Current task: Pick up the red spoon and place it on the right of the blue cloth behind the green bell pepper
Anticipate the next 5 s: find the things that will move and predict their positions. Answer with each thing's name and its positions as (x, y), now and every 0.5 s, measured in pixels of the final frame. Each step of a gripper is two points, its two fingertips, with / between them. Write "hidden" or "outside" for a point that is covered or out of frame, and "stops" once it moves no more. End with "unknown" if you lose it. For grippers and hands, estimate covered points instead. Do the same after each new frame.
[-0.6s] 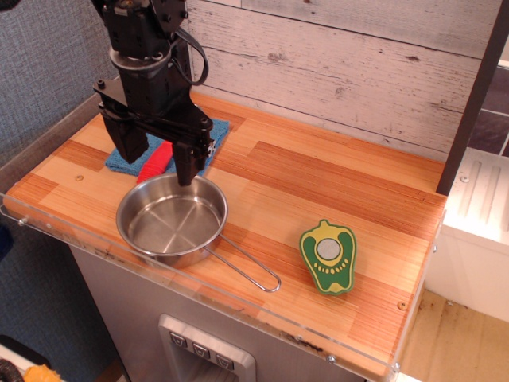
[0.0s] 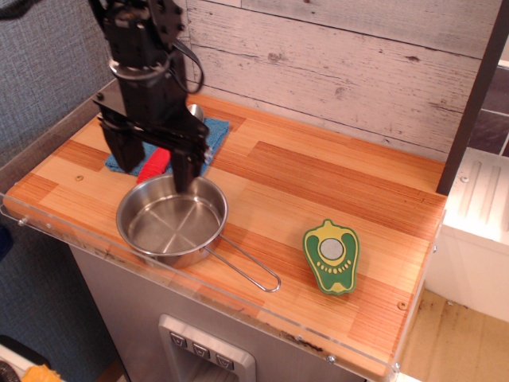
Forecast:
red-handled metal spoon: (168, 147) (168, 147) (168, 147) (168, 147) (168, 147) (166, 147) (161, 146) (170, 138) (184, 125) (212, 117) (274, 138)
black robot gripper: (130, 170)/(182, 191) (128, 163)/(178, 181) (126, 156)/(175, 171) (126, 156)/(173, 169) (122, 154)/(169, 169) (126, 156)/(166, 169) (136, 158)/(159, 166) (145, 150)/(168, 158) (159, 137)/(183, 144) (187, 130)/(212, 137) (248, 153)/(275, 162)

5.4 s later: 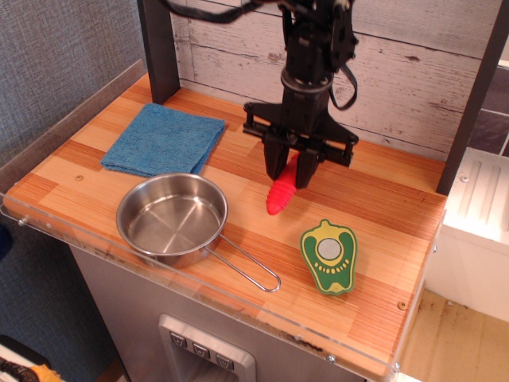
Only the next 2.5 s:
red-handled metal spoon: (298, 164) (305, 181) (317, 188) (322, 191) stops
black robot gripper: (274, 179)/(301, 188) (278, 194)/(307, 205) (282, 199)/(326, 214) (268, 185)/(324, 205) (207, 150)/(263, 172) (179, 162)/(232, 185)

